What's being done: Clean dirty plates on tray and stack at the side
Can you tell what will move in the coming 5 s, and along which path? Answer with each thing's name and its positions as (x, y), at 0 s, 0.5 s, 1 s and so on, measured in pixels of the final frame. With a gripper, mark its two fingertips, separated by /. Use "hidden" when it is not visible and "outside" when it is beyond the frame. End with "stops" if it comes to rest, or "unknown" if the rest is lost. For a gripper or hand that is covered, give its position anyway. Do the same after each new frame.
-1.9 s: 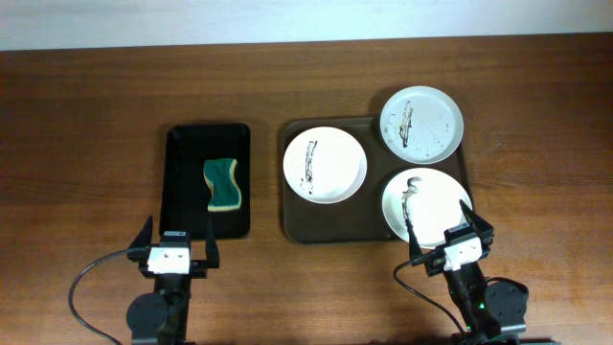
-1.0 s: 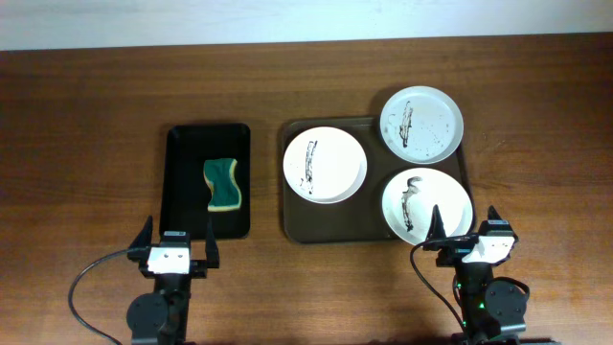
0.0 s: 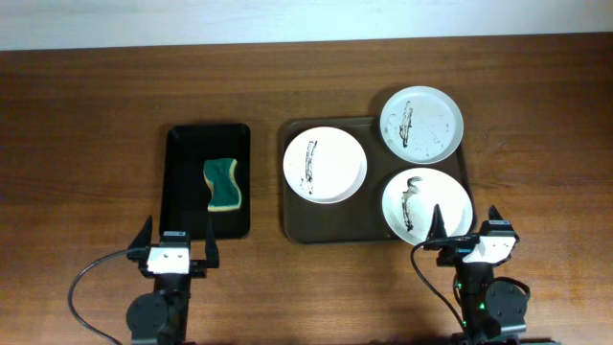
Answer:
green and yellow sponge: (222, 185) (222, 185) (222, 185) (222, 185) (222, 185) (223, 185) (259, 160) (300, 164) (307, 169) (315, 174) (315, 172)
robot's left gripper: (152, 219)/(206, 218) (143, 204)/(200, 205) (162, 148)/(215, 156) (194, 171)/(236, 166) (180, 180)/(220, 166) (209, 190)/(231, 185) (231, 152)/(231, 152) (303, 166)/(303, 166) (308, 169)/(308, 169) (307, 167)/(307, 167) (320, 155)/(320, 155)
robot's right gripper: (438, 206)/(489, 207) (434, 203)/(487, 198) (407, 160)/(454, 150) (370, 147)/(394, 148) (361, 163)/(373, 164) (362, 162)/(362, 162) (360, 163)/(360, 163) (361, 173)/(361, 173) (363, 171)/(364, 171) stops

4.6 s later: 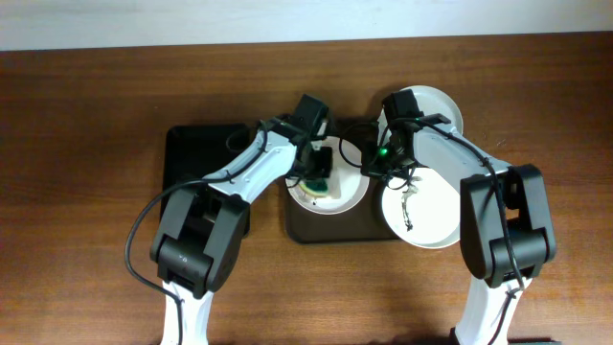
green and yellow sponge: (316, 175) (315, 172) (313, 168) (317, 162) (319, 154) (296, 146) (281, 122) (261, 103) (240, 83) (255, 94) (310, 138)
pinkish white plate: (328, 175) (326, 175) (325, 175) (325, 171) (326, 167) (324, 171) (326, 172) (328, 174) (330, 176) (333, 173) (338, 161)
robot's left gripper: (318, 172)/(318, 172) (313, 163)/(313, 163) (311, 161)/(311, 161) (321, 150)/(321, 150) (331, 149)/(331, 149) (312, 168)/(312, 168) (225, 64)/(225, 64) (225, 62)/(225, 62) (229, 77)/(229, 77) (234, 75)/(234, 75) (308, 140)/(308, 140)
robot's right gripper: (364, 172)/(365, 172) (362, 170)/(363, 170) (361, 171)/(361, 171) (361, 179)/(361, 179) (362, 179)/(362, 179) (361, 179)/(361, 179) (376, 178)/(376, 178) (378, 139)/(378, 139) (383, 159)/(383, 159) (360, 166)/(378, 158) (377, 166)/(377, 166)

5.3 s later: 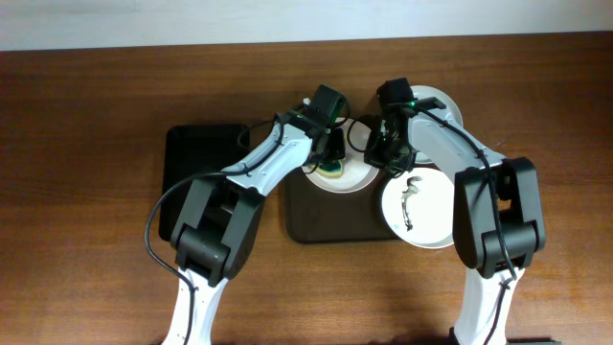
green and yellow sponge: (330, 155) (285, 112) (227, 94) (237, 88) (246, 84) (249, 84) (250, 85) (280, 114) (318, 154) (336, 170) (329, 163)
pinkish white plate: (341, 156) (337, 155) (338, 146) (440, 153) (520, 159) stops
cream white plate: (427, 208) (427, 208) (427, 208) (427, 208) (427, 208) (427, 208) (366, 196) (340, 182) (341, 176) (344, 166) (340, 163)
robot's left gripper: (329, 154)/(329, 154) (282, 109)/(282, 109) (226, 93)/(226, 93) (240, 86)/(240, 86) (243, 81)/(243, 81) (247, 82)/(247, 82) (247, 82)/(247, 82) (286, 117)/(286, 117) (335, 168)/(335, 168) (348, 197)/(348, 197) (336, 139)/(336, 139)
robot's right gripper: (378, 165)/(378, 165) (376, 165)/(376, 165) (364, 142)/(365, 142) (459, 133)/(459, 133) (542, 185)/(553, 196) (457, 217)/(471, 222) (378, 205)/(379, 205) (373, 178)/(390, 177) (381, 170)/(381, 170) stops

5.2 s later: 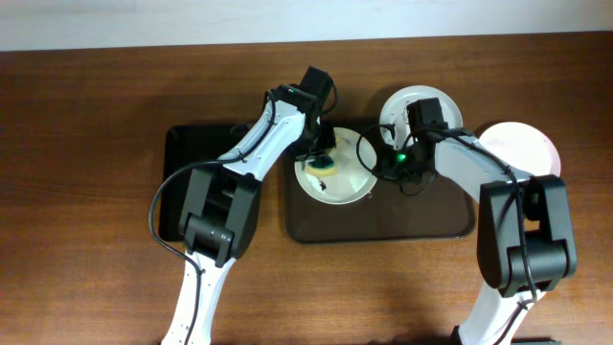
green and yellow sponge: (322, 157) (327, 166) (301, 135) (330, 172) (305, 144) (281, 117) (261, 95) (261, 95) (261, 95) (261, 97) (260, 103)
cream white plate: (336, 166) (338, 172) (334, 168) (342, 161) (350, 168) (358, 174) (353, 179) (337, 168) (378, 144) (516, 156) (518, 157)
pale blue plate: (421, 125) (421, 125) (421, 125) (421, 125) (421, 125) (421, 125) (421, 125) (421, 125) (421, 125) (421, 125) (409, 120)
robot's left gripper: (321, 154)/(321, 154) (323, 166)/(323, 166) (300, 131)/(300, 131) (325, 169)/(325, 169) (274, 90)/(274, 90) (261, 92)/(261, 92) (261, 93)/(261, 93) (261, 94)/(261, 94) (261, 94)/(261, 94) (261, 95)/(261, 95) (260, 100)/(260, 100)
robot's right gripper: (375, 172)/(376, 172) (376, 174)/(377, 174) (373, 167)/(373, 167) (377, 165)/(377, 165) (376, 181)/(376, 181) (449, 155)/(449, 155) (384, 174)/(384, 174) (413, 158)/(414, 158) (419, 138)/(419, 138) (546, 164)/(565, 179) (435, 155)/(448, 159)

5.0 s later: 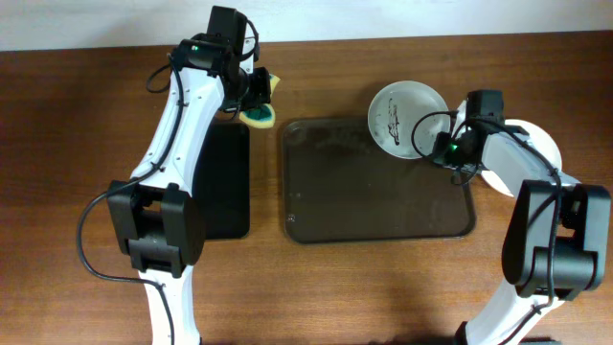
green and yellow sponge: (260, 103) (259, 101) (295, 122) (343, 179) (344, 195) (354, 195) (365, 195) (346, 166) (319, 129) (293, 93) (266, 128)
pale blue plate: (409, 120) (381, 167) (367, 185) (357, 180) (357, 180) (356, 180) (356, 180) (368, 173) (384, 164) (399, 154) (441, 152)
robot's left gripper: (260, 100)/(260, 100) (260, 99)/(260, 99) (302, 111)/(302, 111) (350, 175)/(350, 175) (342, 173)/(342, 173) (382, 176)/(382, 176) (346, 176)/(346, 176) (287, 90)/(287, 90) (295, 90)/(295, 90) stops
robot's right gripper: (435, 155)/(448, 159) (412, 174)/(417, 175) (404, 185)/(419, 187) (394, 183)/(394, 183) (395, 181)/(395, 182) (397, 184)/(397, 184) (394, 185)/(394, 185) (411, 186)/(411, 186) (449, 144)/(449, 144) (442, 155)/(442, 154) (554, 182)/(557, 186)

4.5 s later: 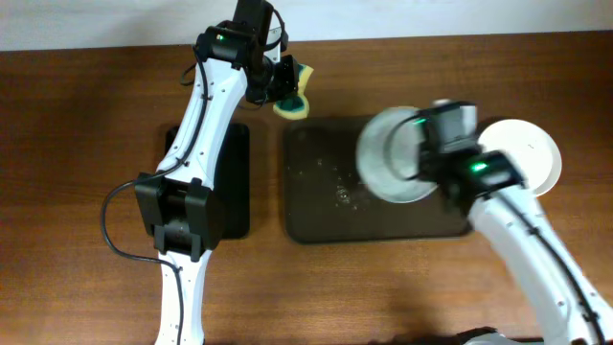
green and yellow sponge: (293, 93) (266, 128) (239, 164) (222, 185) stops
pale blue plate: (399, 154) (441, 152) (483, 150) (508, 149) stops
robot's left gripper: (295, 91)/(295, 91) (293, 93)/(293, 93) (217, 142)/(217, 142) (198, 179)/(240, 170) (182, 116)/(231, 101) (182, 116)/(231, 101) (182, 116)/(231, 101) (172, 93)/(222, 82) (122, 175)/(182, 170) (147, 222)/(200, 216) (147, 222)/(200, 216)
robot's right gripper: (442, 155)/(442, 154) (554, 182)/(557, 186) (507, 128)/(541, 150) (491, 127)/(525, 148) (432, 157)/(480, 154) (445, 153)/(503, 143) (425, 212)/(476, 203) stops

